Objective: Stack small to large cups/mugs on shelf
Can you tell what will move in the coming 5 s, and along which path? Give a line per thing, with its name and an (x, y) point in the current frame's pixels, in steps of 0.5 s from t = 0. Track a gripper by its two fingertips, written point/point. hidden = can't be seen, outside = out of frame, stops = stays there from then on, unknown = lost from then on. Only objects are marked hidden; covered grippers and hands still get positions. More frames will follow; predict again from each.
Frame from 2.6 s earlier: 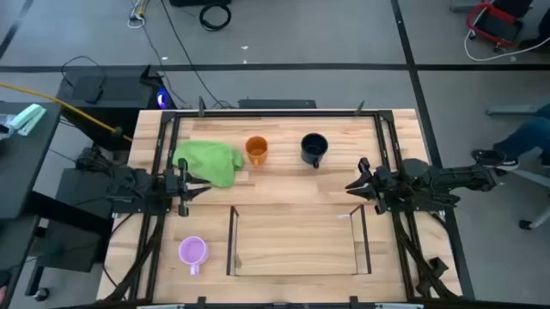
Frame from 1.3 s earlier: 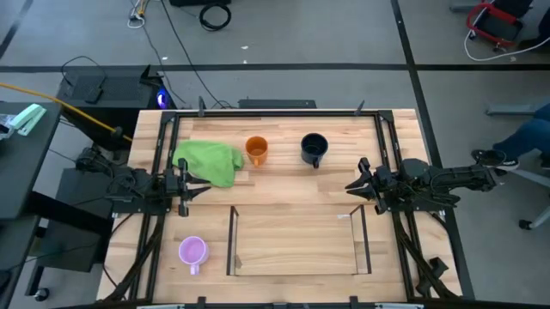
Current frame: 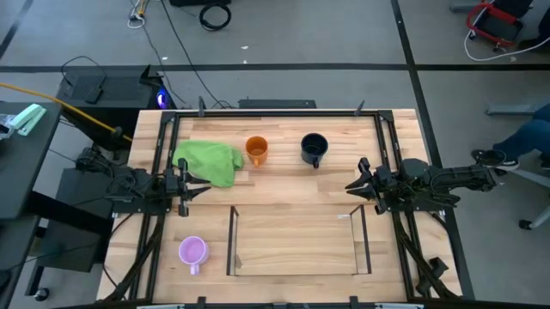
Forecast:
robot's left gripper: (211, 182)/(211, 187) (211, 182)/(211, 187) (211, 182)/(211, 187) (211, 182)/(211, 187) (210, 181)/(210, 186) (206, 176)/(206, 181) stops
robot's right gripper: (346, 192)/(345, 188) (346, 192)/(345, 188) (346, 192)/(345, 188) (346, 192)/(345, 188) (349, 188)/(348, 184) (368, 176)/(365, 172) (380, 151)/(379, 147) (371, 120)/(372, 116) (350, 120)/(352, 117) (338, 149)/(340, 147) (337, 155)/(339, 154)

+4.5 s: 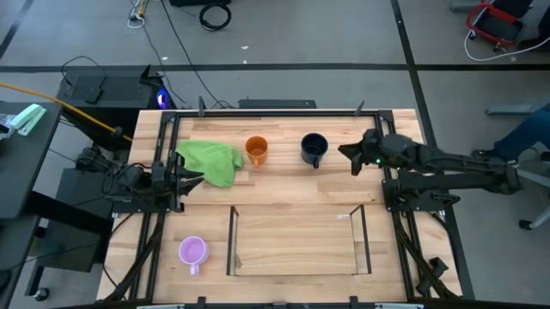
robot's right gripper: (338, 149)/(340, 147) (337, 155)/(339, 154) (335, 161)/(336, 160) (335, 155)/(336, 155) (332, 159)/(334, 158) (327, 163)/(330, 162) (320, 163)/(322, 162) (314, 163)/(316, 162) (313, 163)/(315, 161) stops

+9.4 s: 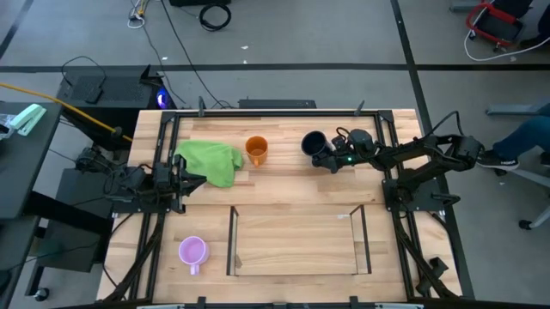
robot's right gripper: (314, 163)/(314, 162) (315, 162)/(316, 162) (315, 156)/(317, 156) (317, 145)/(319, 144) (311, 165)/(312, 164) (300, 144)/(298, 142) (331, 149)/(331, 144) (331, 155)/(333, 152) (332, 146)/(332, 144) (328, 138)/(329, 137) (319, 140)/(319, 139)

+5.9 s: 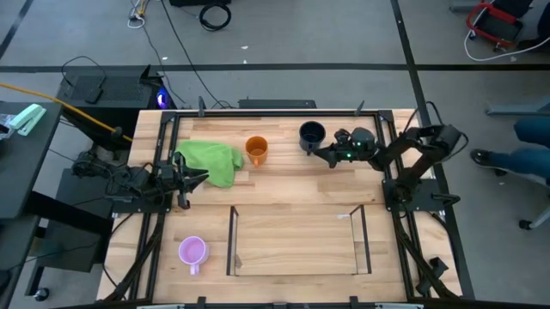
black mug: (312, 137) (312, 137) (312, 136) (312, 135) (310, 133) (307, 131) (309, 125) (315, 126) (309, 150) (300, 179) (289, 206)
robot's right gripper: (313, 152)/(314, 151) (304, 151)/(305, 149) (304, 149)/(305, 148) (303, 147)/(305, 146) (304, 146)/(304, 146) (302, 146)/(302, 146) (305, 139)/(305, 139) (312, 142)/(312, 142) (315, 154)/(315, 153) (306, 195)/(306, 195) (293, 231)/(293, 231)

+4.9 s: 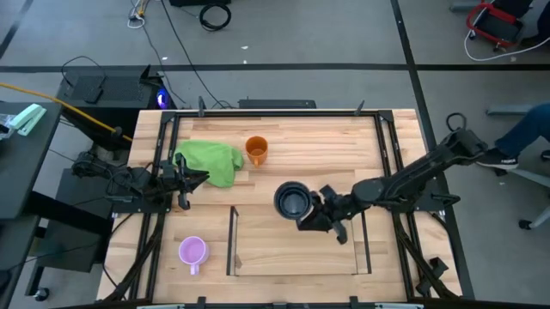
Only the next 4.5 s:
black mug: (293, 202) (275, 221) (264, 234) (264, 236) (265, 239) (266, 241) stops
robot's right gripper: (298, 228)/(297, 227) (277, 248)/(277, 248) (273, 259)/(273, 259) (272, 262)/(272, 261) (272, 264)/(272, 264) (274, 266)/(274, 266) (275, 266)/(275, 266) (273, 264)/(273, 261) (275, 266)/(275, 263) (275, 272)/(275, 269)

